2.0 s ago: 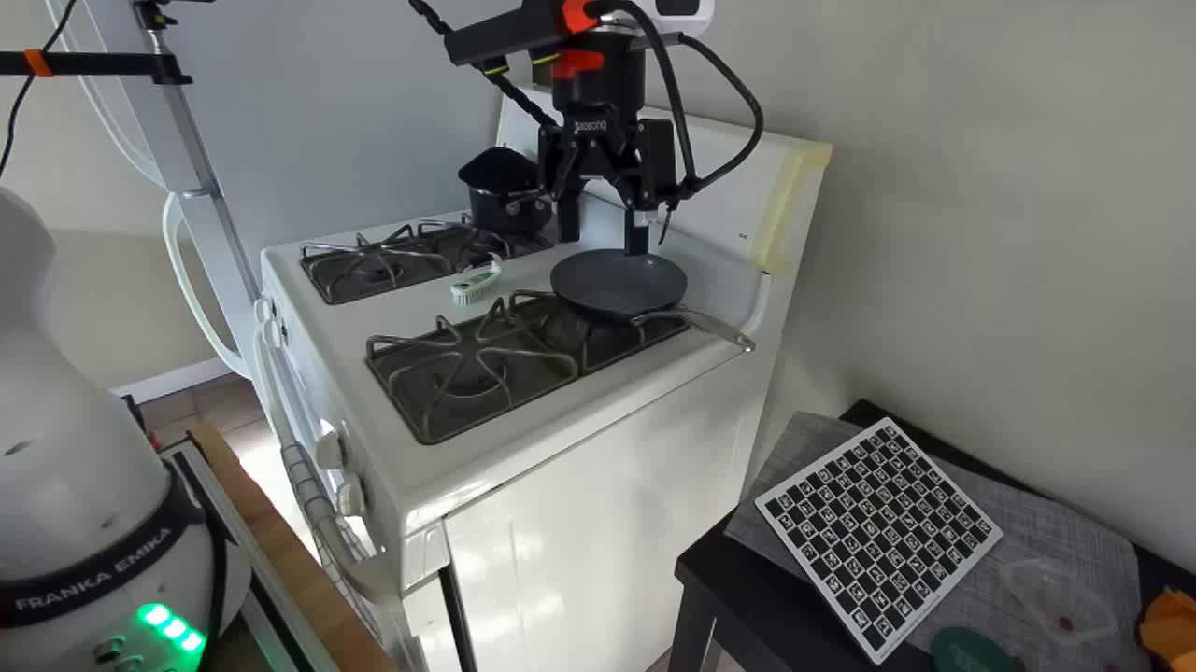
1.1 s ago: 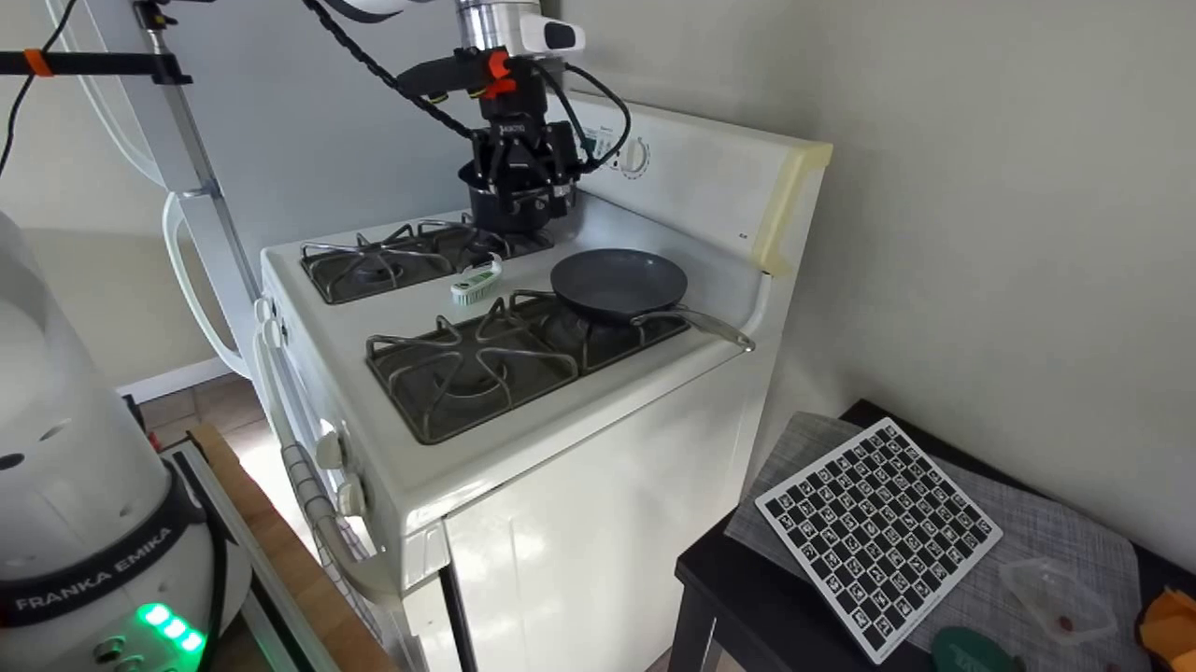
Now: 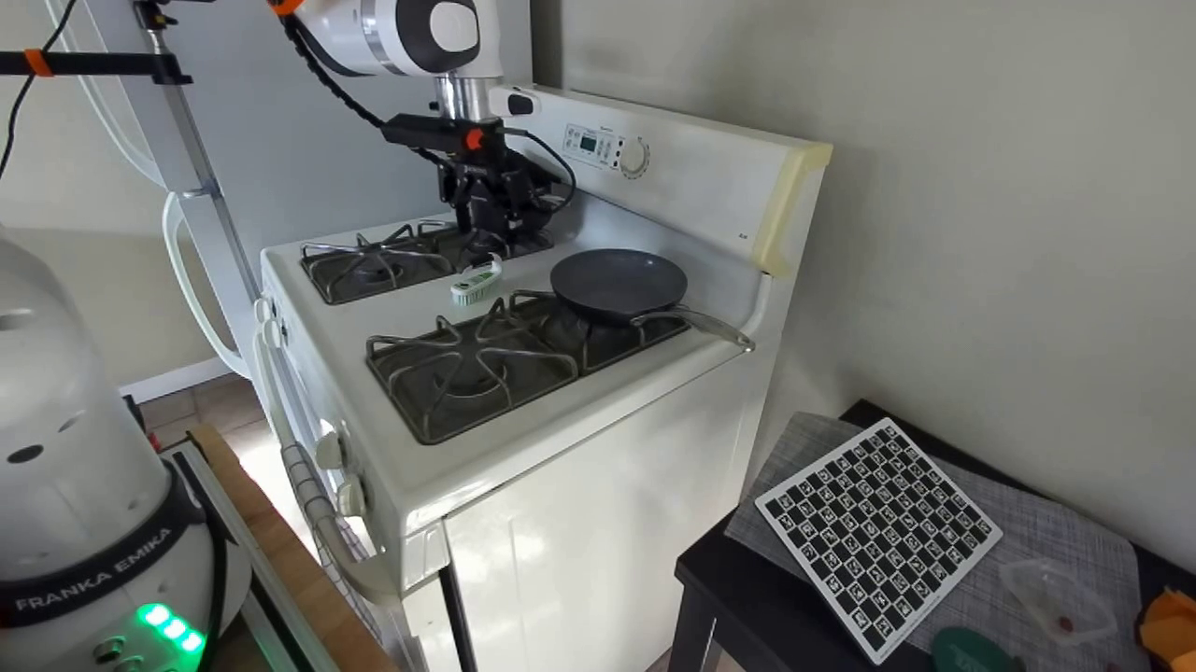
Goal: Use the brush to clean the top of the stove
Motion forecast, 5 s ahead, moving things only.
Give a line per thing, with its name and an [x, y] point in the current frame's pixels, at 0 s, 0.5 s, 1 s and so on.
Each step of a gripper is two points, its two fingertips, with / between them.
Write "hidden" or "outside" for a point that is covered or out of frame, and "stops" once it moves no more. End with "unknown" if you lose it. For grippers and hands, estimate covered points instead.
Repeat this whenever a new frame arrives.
white and green scrub brush: [475, 282] [475, 282] [475, 282] [475, 282] [473, 281] [479, 261] [493, 220] [507, 181] [516, 177] [567, 155] [645, 117]
gripper: [513, 244]/[469, 234] [498, 247]/[455, 236] [500, 259]/[458, 246] [498, 269]/[461, 257] [484, 268]/[474, 264] [484, 262]/[477, 259] [478, 225]/[471, 223] [514, 162]/[506, 162] [515, 162]/[507, 162] [569, 142]/[562, 142] [665, 87]/[657, 88]

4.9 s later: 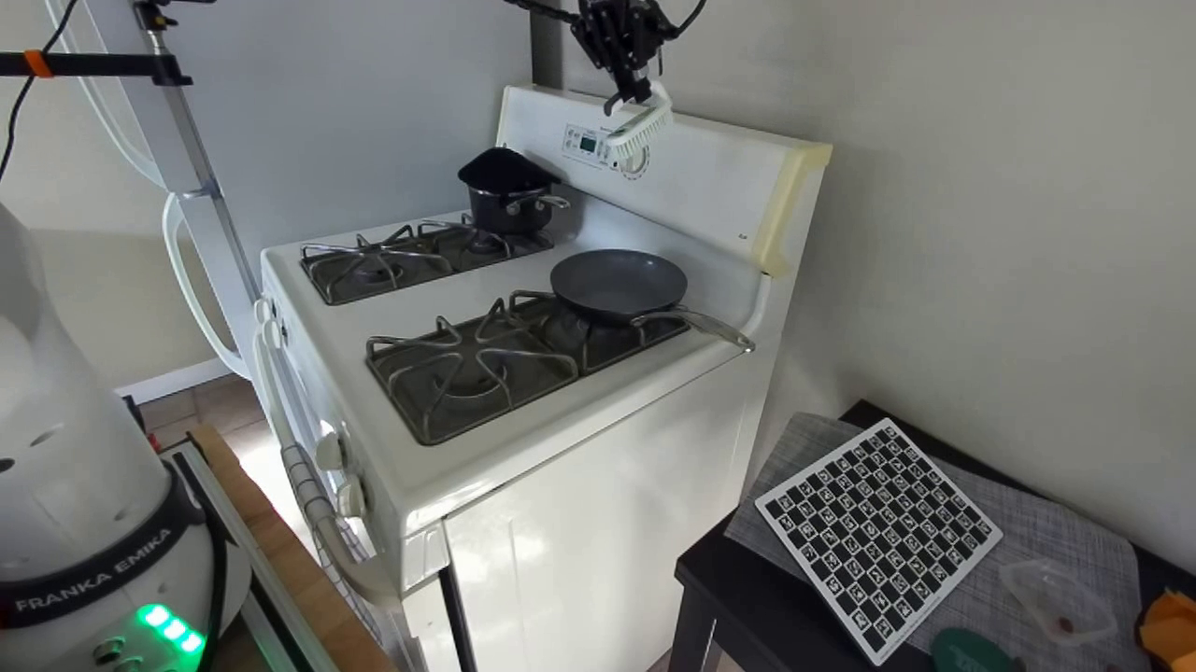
white and green scrub brush: [639, 119] [660, 111] [690, 102] [725, 99] [746, 109] [759, 118] [766, 126] [767, 130] [760, 130] [745, 127] [726, 124]
gripper: [642, 100]/[634, 101] [672, 83]/[664, 84] [693, 74]/[685, 74] [727, 81]/[718, 81] [753, 87]/[744, 86] [764, 101]/[754, 101] [772, 109]/[762, 109] [773, 112]/[764, 112] [767, 113]/[758, 112] [751, 110]/[742, 110] [729, 108]/[720, 107]

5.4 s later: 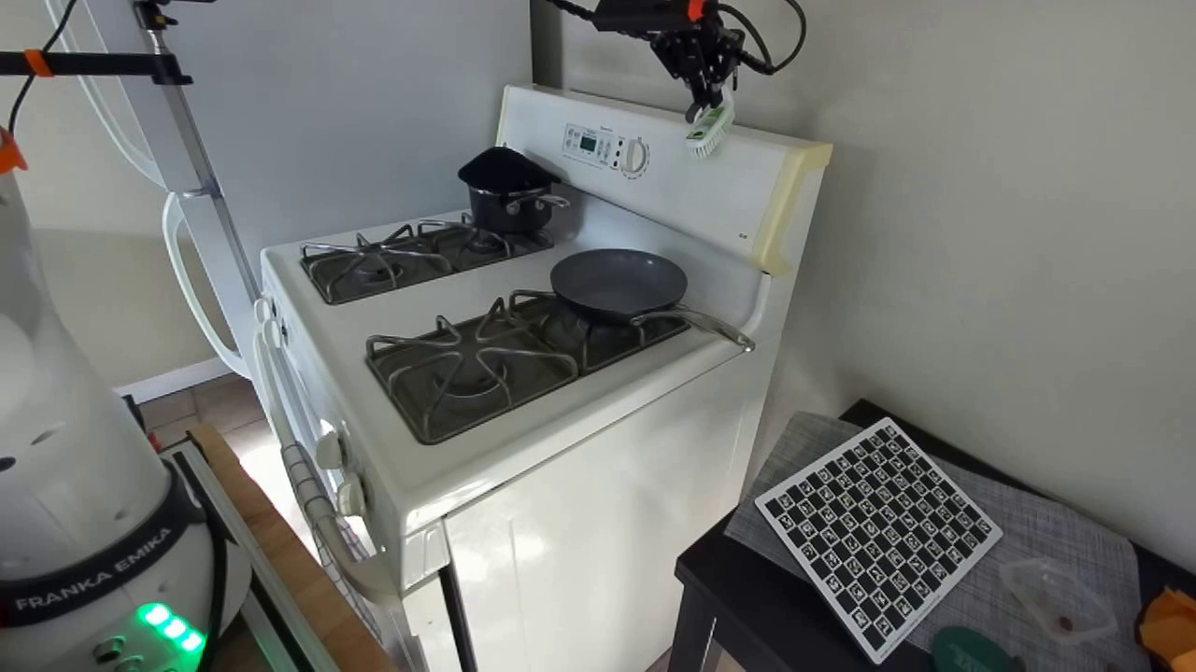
white and green scrub brush: [710, 121] [690, 116] [670, 111] [649, 107] [639, 95] [668, 63] [697, 31] [717, 37] [735, 56] [747, 73] [758, 92]
gripper: [714, 106]/[706, 105] [693, 101]/[685, 101] [674, 98]/[667, 97] [653, 93]/[646, 92] [642, 78]/[634, 77] [654, 43]/[646, 43] [698, 2]/[689, 3] [732, 6]/[722, 8] [743, 33]/[733, 34] [753, 50]/[743, 52] [766, 70]/[756, 71]

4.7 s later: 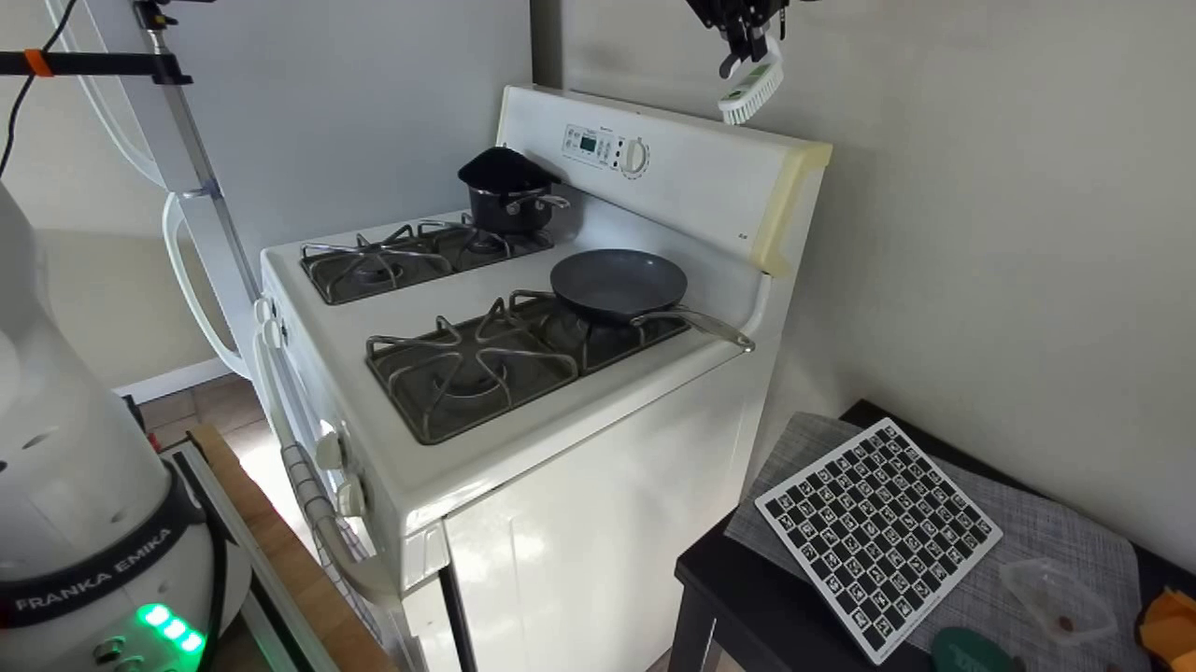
white and green scrub brush: [751, 80] [764, 103] [768, 123] [765, 132] [753, 131] [721, 125] [694, 119] [669, 115] [642, 108] [614, 101] [589, 93]
gripper: [758, 58]/[748, 59] [770, 83]/[760, 82] [774, 105]/[764, 104] [773, 116]/[763, 115] [759, 115]/[749, 114] [726, 109]/[717, 108] [701, 104]/[692, 103] [675, 100]/[667, 99] [648, 97]/[641, 95] [622, 91]/[614, 90] [594, 81]/[587, 79]

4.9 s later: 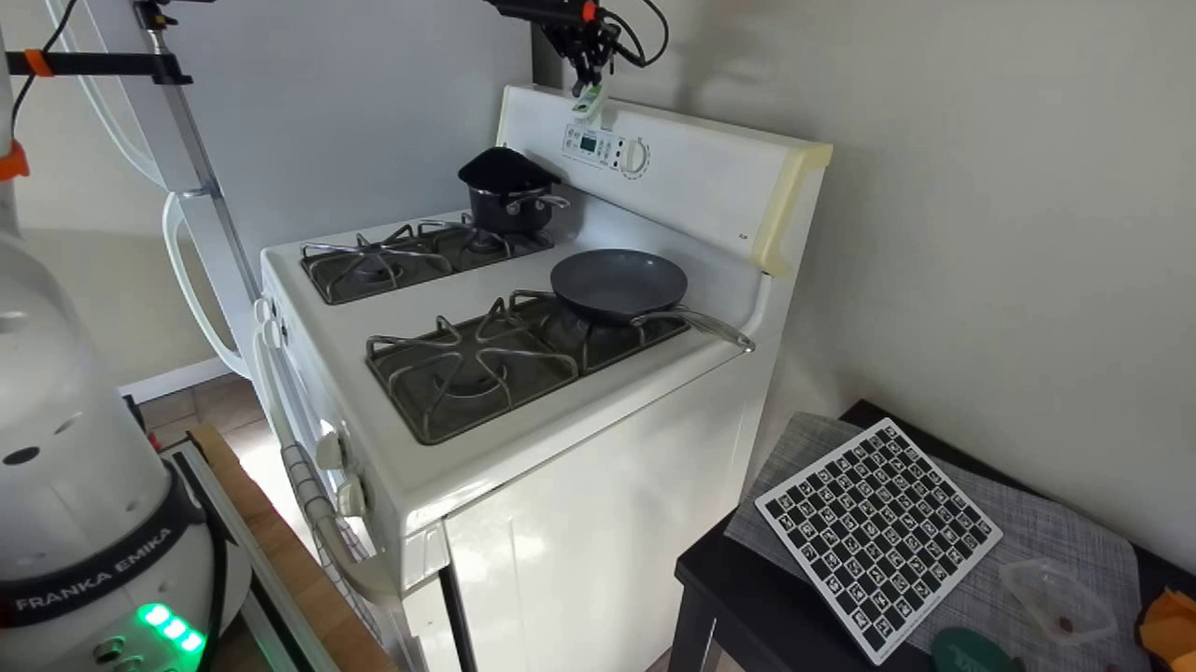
white and green scrub brush: [591, 95] [578, 79] [560, 79] [539, 89] [518, 97] [488, 116] [458, 160] [456, 187] [456, 220] [466, 250] [475, 273]
gripper: [595, 83]/[588, 82] [588, 66]/[581, 65] [563, 61]/[556, 59] [553, 72]/[546, 70] [547, 74]/[539, 73] [493, 101]/[488, 100] [464, 146]/[458, 144] [465, 176]/[459, 174] [464, 204]/[459, 202] [476, 241]/[471, 239] [484, 262]/[479, 259]

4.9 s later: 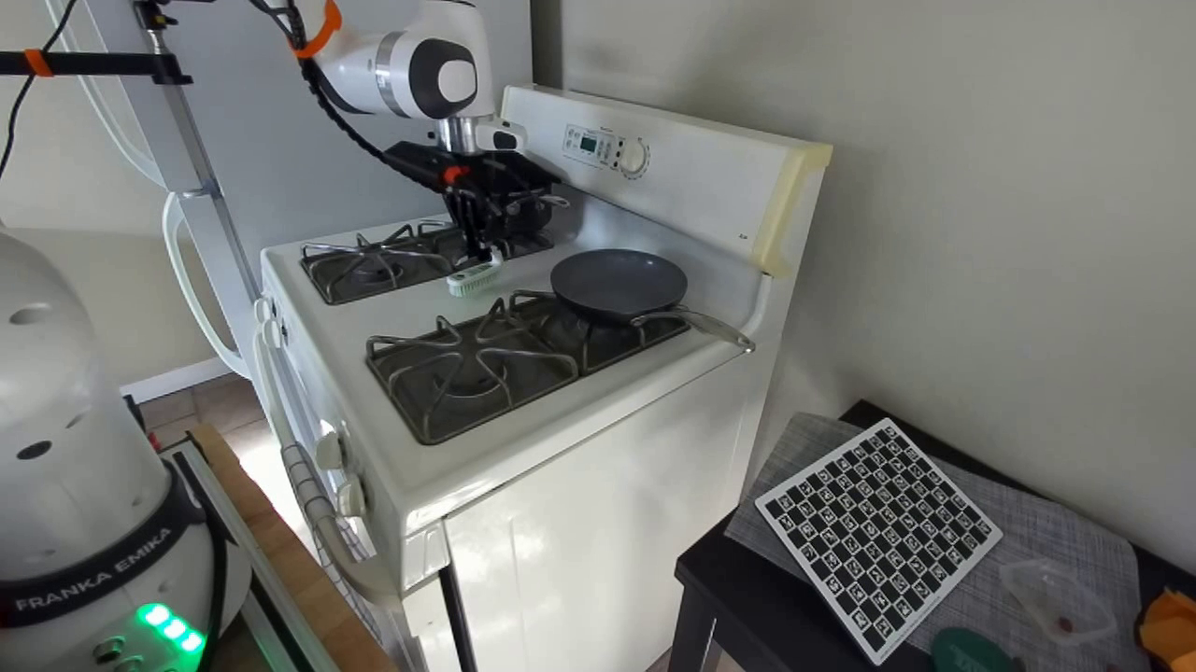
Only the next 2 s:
gripper: [483, 260]/[478, 257] [485, 269]/[476, 264] [490, 257]/[461, 244] [489, 210]/[455, 199] [489, 157]/[453, 151]

